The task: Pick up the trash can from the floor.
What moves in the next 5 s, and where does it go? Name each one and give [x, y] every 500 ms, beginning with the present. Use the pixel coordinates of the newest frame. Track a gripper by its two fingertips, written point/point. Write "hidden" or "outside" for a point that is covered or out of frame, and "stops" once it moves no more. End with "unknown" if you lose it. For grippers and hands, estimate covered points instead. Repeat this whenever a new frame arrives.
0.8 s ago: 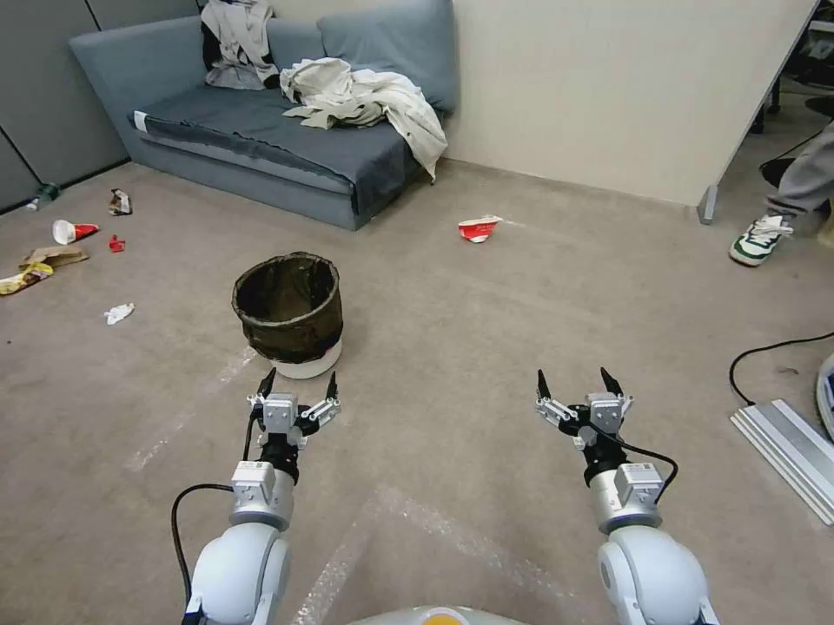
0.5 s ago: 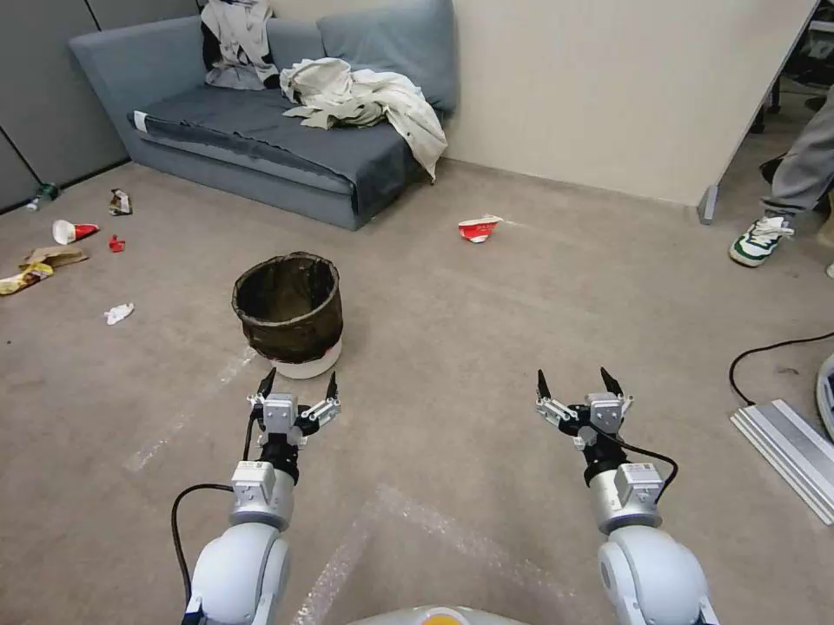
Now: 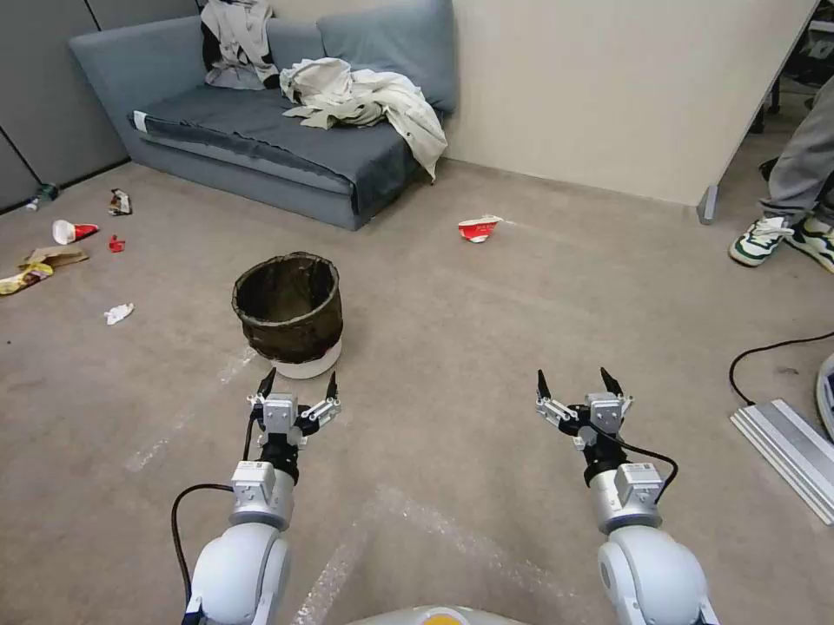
trash can with dark liner: [291, 314] [291, 314] [291, 314] [315, 309] [346, 303] [358, 303] [355, 317] [349, 339] [343, 370] [338, 400] [338, 400]
robot's left gripper: [276, 369]/[336, 372] [228, 359]/[299, 357] [215, 377]/[287, 373] [217, 380]/[288, 377] [215, 380]/[287, 376] [211, 379]/[283, 374] [209, 379]/[282, 374] [206, 378]/[279, 372] [205, 378]/[278, 371] [208, 378]/[278, 370] [226, 352]/[284, 344]
robot's right gripper: [602, 365]/[540, 367] [639, 365]/[565, 362] [639, 373]/[566, 369] [638, 369]/[566, 365] [635, 370]/[563, 366] [626, 370]/[556, 369] [625, 371]/[555, 371] [623, 372]/[554, 373] [621, 372]/[551, 373] stops

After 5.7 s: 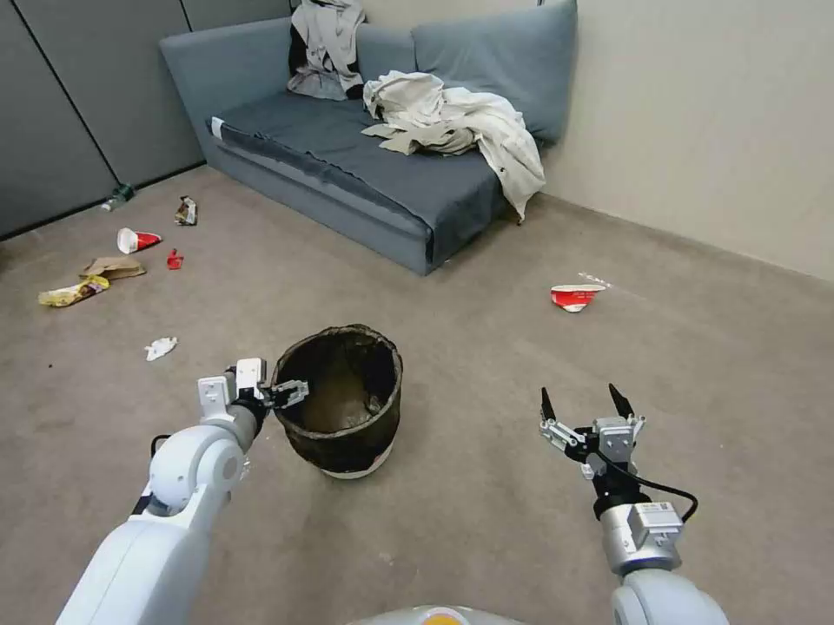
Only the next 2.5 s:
trash can with dark liner: [338, 400] [338, 400] [338, 400] [338, 396] [344, 369] [360, 366]
robot's left gripper: [258, 380]/[309, 374] [263, 388]/[310, 382] [275, 392]/[295, 389] [283, 385]/[286, 385] [279, 350]/[281, 350] [298, 340]/[300, 340]

